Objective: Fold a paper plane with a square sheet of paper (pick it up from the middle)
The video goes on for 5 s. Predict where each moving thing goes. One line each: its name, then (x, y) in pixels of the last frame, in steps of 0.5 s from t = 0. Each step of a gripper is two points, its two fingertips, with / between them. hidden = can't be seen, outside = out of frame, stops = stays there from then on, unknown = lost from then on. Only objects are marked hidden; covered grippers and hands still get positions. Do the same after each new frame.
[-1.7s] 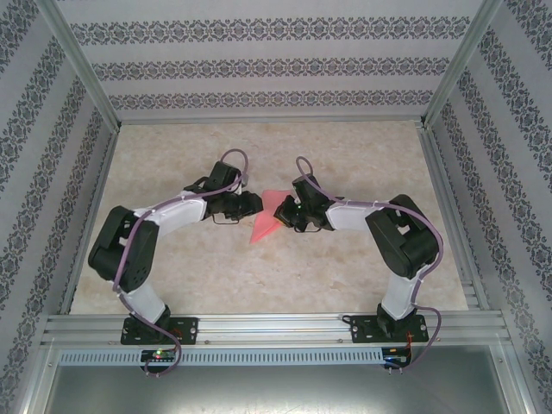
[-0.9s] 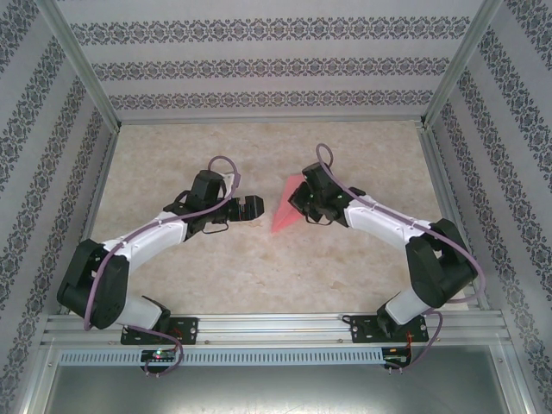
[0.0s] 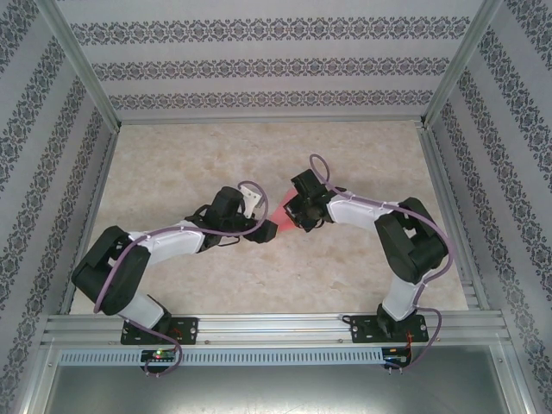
robot's left gripper: (255, 216)/(276, 228) (264, 221)/(278, 235) (269, 218)/(277, 227) (270, 220)/(277, 227) (276, 219)/(281, 223) (278, 223)/(281, 226) (284, 226)/(286, 228) (266, 224)/(268, 225) (267, 216)/(274, 221) (266, 218)/(273, 223) (272, 220)/(274, 221)
robot's right gripper: (291, 217)/(291, 217) (283, 210)/(284, 211) (282, 210)/(285, 214) (286, 209)/(289, 212) (284, 207)/(289, 214) (297, 193)/(309, 209) (303, 195)/(316, 206) (295, 198)/(307, 208) (288, 203)/(299, 212) stops

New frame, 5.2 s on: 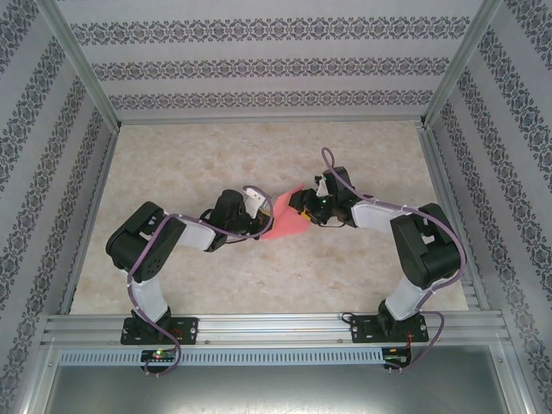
robot's left gripper: (274, 219)/(275, 220) (282, 224)/(282, 224) (285, 228)/(285, 228) (284, 230)/(285, 230) (286, 230)/(287, 230) (286, 231)/(288, 231) (276, 224)/(283, 224) (286, 224)/(288, 224) (286, 225)/(288, 225) (285, 226)/(287, 226) (283, 222)/(287, 222)
robot's right gripper: (289, 204)/(299, 212) (298, 210)/(306, 216) (301, 214)/(309, 219) (297, 212)/(306, 218) (294, 214)/(304, 219) stops

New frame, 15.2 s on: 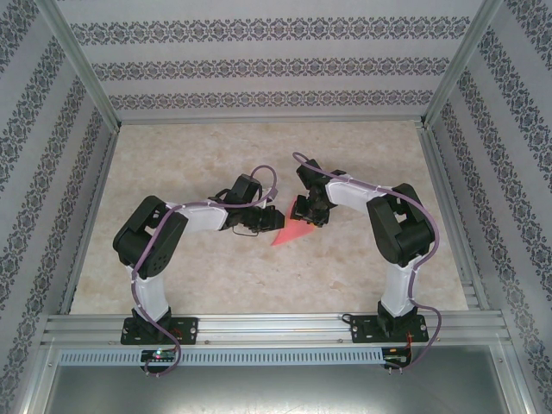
robot's right gripper: (299, 222)/(311, 225) (300, 222)/(311, 226) (301, 222)/(311, 226) (300, 222)/(312, 226) (300, 223)/(312, 226) (299, 222)/(312, 226) (299, 222)/(312, 226) (298, 220)/(311, 224) (306, 209)/(313, 211) (293, 222)/(294, 222) (292, 225)/(293, 226)

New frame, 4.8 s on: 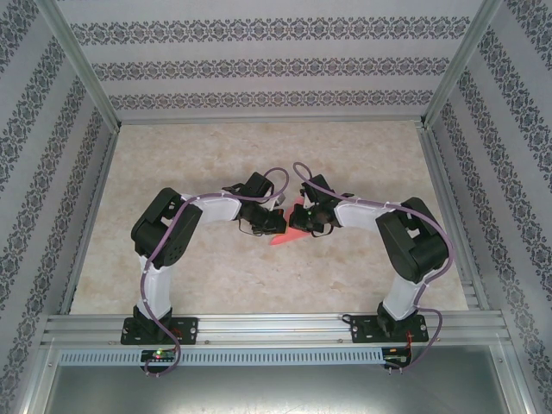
robot's left gripper: (284, 233)/(285, 233) (284, 234)/(285, 234) (284, 234)/(285, 234) (284, 234)/(285, 234) (284, 234)/(285, 234) (284, 234)/(285, 234) (284, 234)/(284, 234) (284, 234)/(285, 234) (283, 235)/(283, 235) (277, 243)/(279, 243) (275, 245)/(277, 245)
robot's right gripper: (292, 225)/(293, 225) (297, 224)/(297, 224) (301, 212)/(301, 213) (293, 221)/(294, 221) (306, 215)/(306, 215) (320, 208)/(320, 208) (310, 211)/(310, 211) (296, 214)/(296, 214) (291, 220)/(291, 220) stops

